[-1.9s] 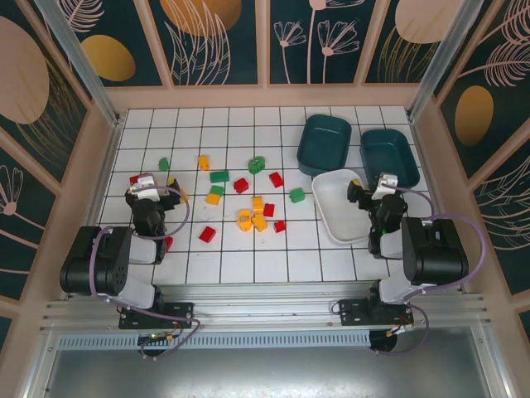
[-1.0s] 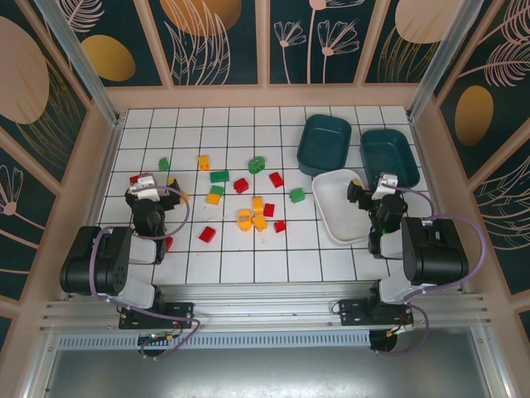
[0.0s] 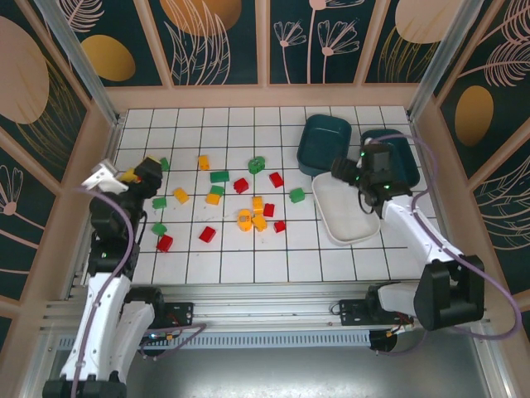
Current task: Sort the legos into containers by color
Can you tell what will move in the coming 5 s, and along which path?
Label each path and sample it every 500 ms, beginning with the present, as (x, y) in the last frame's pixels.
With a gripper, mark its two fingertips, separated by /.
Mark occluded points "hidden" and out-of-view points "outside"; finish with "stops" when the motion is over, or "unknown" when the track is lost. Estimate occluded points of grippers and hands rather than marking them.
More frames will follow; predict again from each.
white container: (345, 206) (345, 206) (352, 208) (353, 208) (353, 208) (354, 208) (355, 208) (338, 218) (278, 140) (243, 120) (235, 132)
robot's left gripper: (134, 169)/(150, 157) (201, 199)/(216, 193) (216, 202)/(232, 197) (213, 201)/(230, 196) (250, 199)/(264, 197) (318, 204)/(334, 202) (325, 211)/(333, 211) (313, 210)/(314, 210) (245, 128)/(246, 128) (219, 114)/(219, 114) (212, 133)/(213, 133)
robot's right gripper: (339, 164)/(360, 171) (314, 206)/(332, 209) (326, 207)/(337, 210) (316, 190)/(335, 195) (342, 191)/(359, 198) (381, 171)/(395, 184) (379, 175)/(393, 187) (378, 173)/(392, 185) (366, 156)/(381, 168) (342, 146)/(356, 154) (330, 159)/(336, 161)

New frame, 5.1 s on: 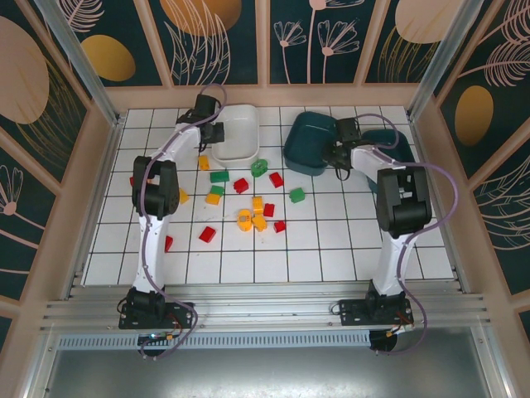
teal container: (311, 143) (293, 141) (285, 139) (285, 138) stops
teal container: (389, 161) (389, 161) (389, 161) (389, 161) (389, 161) (371, 152) (351, 143) (344, 139) (341, 139) (333, 137) (332, 138)
robot's left gripper: (213, 137)/(214, 137) (213, 134)/(214, 134) (214, 134)/(215, 134) (208, 129)/(222, 129) (201, 146)/(217, 142) (201, 185)/(215, 179) (201, 183)/(215, 176) (207, 184)/(220, 178) (217, 187)/(230, 181) stops
robot's right gripper: (327, 157)/(330, 159) (309, 150)/(311, 150) (303, 145)/(308, 147) (304, 133)/(319, 137) (365, 153)/(382, 159) (343, 157)/(347, 158) (314, 130)/(326, 133) (360, 139)/(376, 145) (354, 154)/(366, 157) (343, 149)/(353, 151) (349, 152)/(354, 153)

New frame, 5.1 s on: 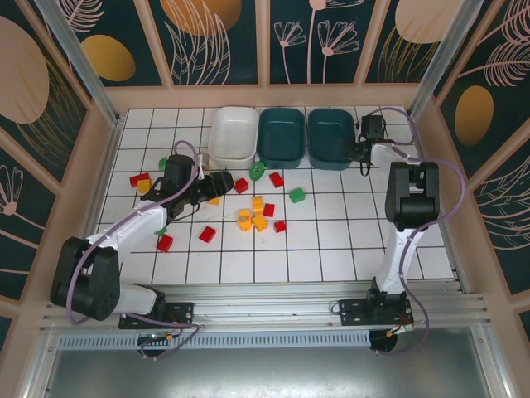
green square lego: (296, 195) (296, 195) (296, 195) hidden hidden hidden hidden hidden (335, 153) stops
robot's left gripper: (220, 186)/(233, 181) (220, 187)/(233, 181) (213, 183)/(228, 177) (190, 206)/(211, 192) (200, 203)/(219, 190) (203, 201)/(221, 188) (220, 204)/(237, 194) (235, 204)/(254, 196) (210, 200)/(232, 187) (202, 212)/(223, 197) (199, 209)/(220, 194)
robot's right gripper: (350, 151)/(355, 152) (346, 149)/(350, 150) (347, 132)/(364, 136) (287, 199)/(308, 194) (290, 199)/(308, 195) (293, 192)/(303, 190) (322, 135)/(332, 135) (327, 138)/(342, 140) (277, 166)/(293, 163) (269, 184)/(285, 180) (270, 182)/(280, 180)

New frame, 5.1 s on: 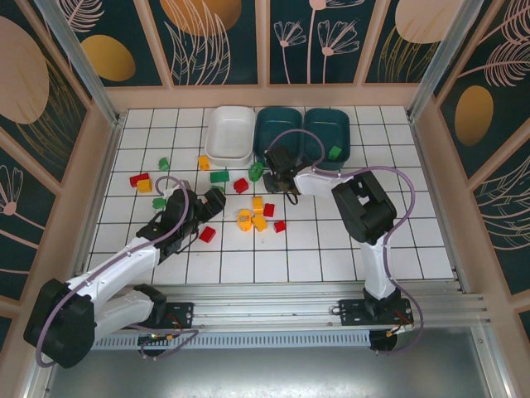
red rectangular lego: hidden (269, 150) (278, 149) stops
yellow rounded lego: (244, 220) (244, 220) (244, 220) (244, 220) (244, 220) (244, 220) (243, 221) (239, 219) (236, 197) (234, 140) (234, 150)
robot's left gripper: (198, 211)/(219, 196) (214, 213)/(233, 200) (222, 211)/(242, 201) (237, 213)/(261, 209) (233, 218)/(251, 217) (238, 214)/(250, 214) (231, 215)/(249, 215) (232, 216)/(244, 216) (226, 186)/(236, 185) (229, 133)/(237, 131) (222, 138)/(246, 133)
robot's right gripper: (271, 182)/(278, 180) (268, 153)/(276, 151) (275, 136)/(288, 135) (283, 152)/(299, 151) (297, 183)/(312, 182) (297, 180)/(312, 180) (297, 177)/(313, 177) (297, 177)/(312, 177) (298, 175)/(314, 174) (299, 176)/(315, 176) (291, 187)/(309, 185)

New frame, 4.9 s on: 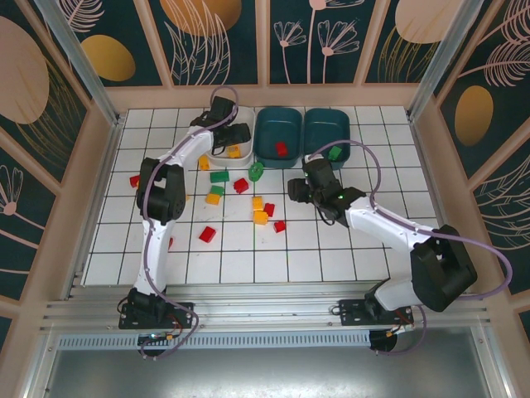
small red lego: (280, 226) (280, 226) hidden hidden hidden hidden (279, 155) stops
robot's left gripper: (225, 140)/(243, 136) (203, 148)/(228, 140) (193, 199)/(215, 189) (191, 199)/(213, 188) (188, 205)/(210, 194) (176, 208)/(202, 197) (188, 199)/(212, 191) (202, 199)/(222, 197) (206, 199)/(219, 199) (212, 189)/(223, 189) (227, 134)/(237, 133)
robot's right gripper: (294, 185)/(311, 183) (267, 207)/(284, 203) (268, 222)/(286, 216) (275, 226)/(283, 222) (279, 166)/(288, 165) (271, 139)/(283, 139) (279, 145)/(296, 144) (292, 176)/(309, 176) (292, 175)/(309, 175) (292, 173)/(308, 173) (284, 180)/(301, 181)

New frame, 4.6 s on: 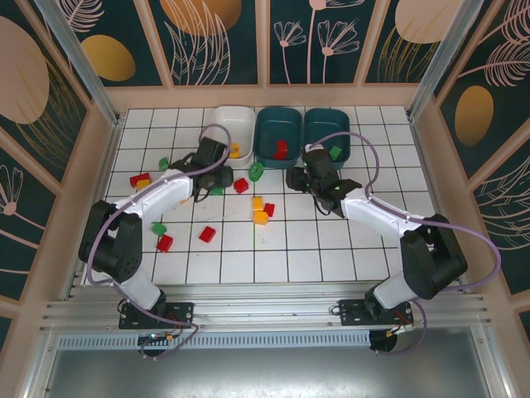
green rounded lego: (256, 172) hidden hidden hidden hidden hidden hidden hidden hidden hidden (321, 143)
robot's left gripper: (215, 178)/(226, 177) (225, 134)/(234, 132) (218, 138)/(238, 134) (189, 142)/(215, 134) (185, 177)/(210, 168) (184, 181)/(209, 172) (188, 182)/(212, 174) (212, 203)/(234, 198) (212, 203)/(235, 198) (214, 187)/(236, 184) (213, 185)/(235, 183)
robot's right gripper: (292, 173)/(308, 173) (280, 181)/(297, 182) (262, 172)/(281, 177) (245, 172)/(266, 177) (246, 169)/(265, 173) (252, 173)/(262, 174) (259, 177)/(269, 178) (328, 138)/(337, 140) (326, 135)/(340, 138) (315, 151)/(331, 154) (318, 173)/(334, 176)

